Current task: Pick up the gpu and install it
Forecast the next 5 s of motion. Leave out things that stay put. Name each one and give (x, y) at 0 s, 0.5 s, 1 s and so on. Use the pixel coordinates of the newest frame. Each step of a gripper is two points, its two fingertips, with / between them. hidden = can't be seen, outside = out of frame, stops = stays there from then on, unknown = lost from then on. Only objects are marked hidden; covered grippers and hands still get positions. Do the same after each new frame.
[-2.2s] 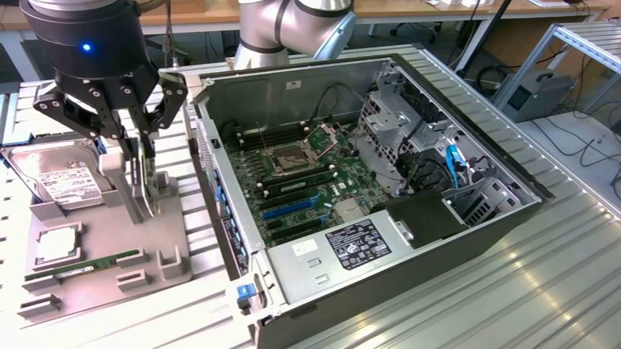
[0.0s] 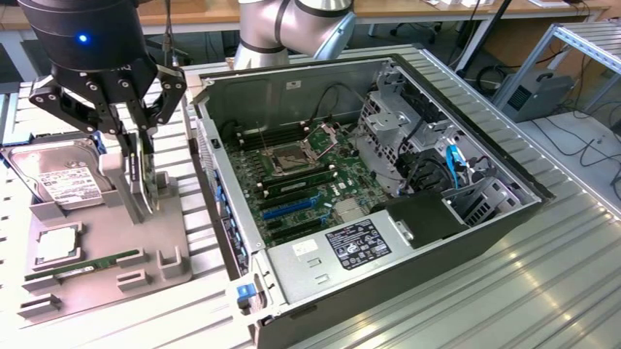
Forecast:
graphics card: (143, 168) (142, 166) (142, 165) (142, 164) (141, 162) (141, 161) (141, 159) (140, 158) stops

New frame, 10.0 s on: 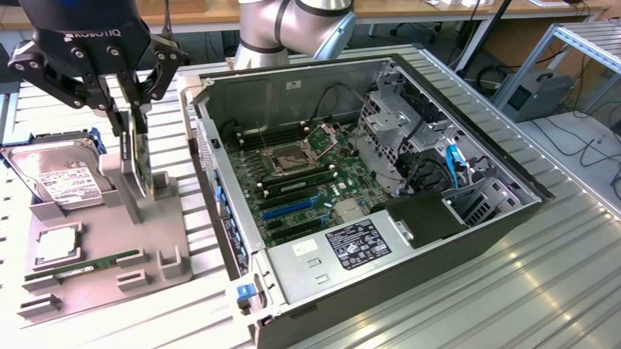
graphics card: (136, 143) (135, 142) (135, 142) (134, 141) (134, 139) (133, 138) (132, 137) (134, 135) (138, 134) (145, 133) (152, 133)
gripper: (141, 128)/(124, 130) (140, 127)/(123, 129) (140, 126)/(123, 128) (140, 125)/(123, 127) (139, 124)/(122, 126) (139, 122)/(121, 124) (138, 121)/(121, 123) (138, 119)/(120, 121) (139, 119)/(122, 121) (152, 117)/(134, 119) (158, 116)/(141, 118)

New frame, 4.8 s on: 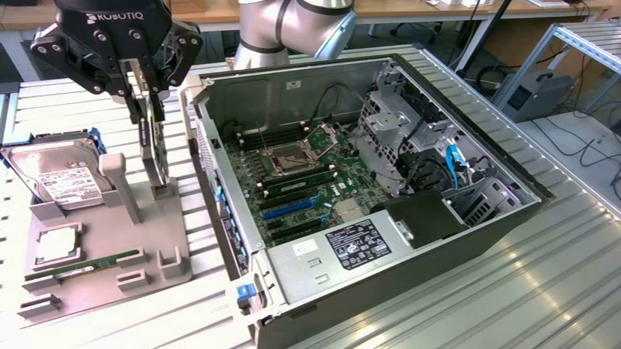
graphics card: (150, 133) (154, 132) (157, 131) (160, 131) (163, 129) (165, 129) (168, 128) (171, 128) (172, 127) stops
gripper: (157, 116)/(139, 118) (161, 115)/(144, 118) (165, 115)/(148, 117) (168, 114)/(151, 116) (170, 114)/(154, 116) (172, 114)/(156, 116) (174, 113)/(158, 115) (177, 113)/(161, 115) (180, 112)/(164, 114) stops

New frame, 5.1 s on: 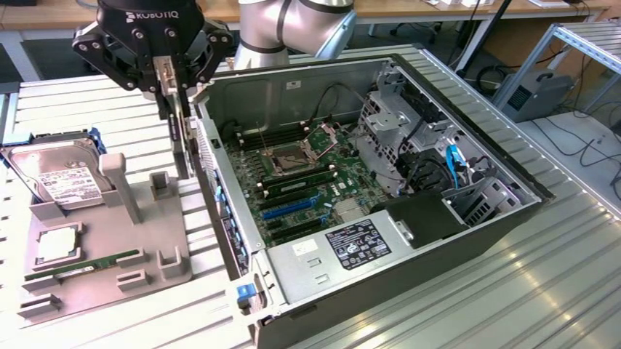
graphics card: (178, 126) (179, 125) (180, 125) (182, 125) (184, 124) (186, 124) (187, 123) (189, 123) (191, 123) (194, 122) (196, 122)
gripper: (184, 112)/(168, 114) (186, 112)/(170, 114) (187, 111)/(171, 113) (189, 111)/(173, 113) (190, 111)/(174, 113) (191, 111)/(175, 113) (193, 110)/(177, 112) (194, 110)/(178, 112) (196, 110)/(180, 112) (198, 110)/(183, 112) (201, 109)/(186, 111)

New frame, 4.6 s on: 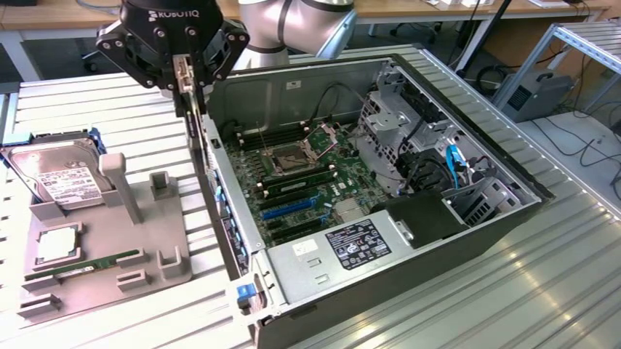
graphics card: (194, 122) (197, 122) (199, 121) (202, 121) (204, 120) (207, 120) (209, 119) (211, 119) (213, 118) (215, 118) (219, 118)
gripper: (199, 109)/(184, 111) (202, 109)/(186, 111) (204, 109)/(189, 111) (206, 108)/(191, 110) (209, 108)/(194, 110) (211, 108)/(196, 110) (213, 108)/(198, 109) (215, 107)/(200, 109) (218, 107)/(203, 109) stops

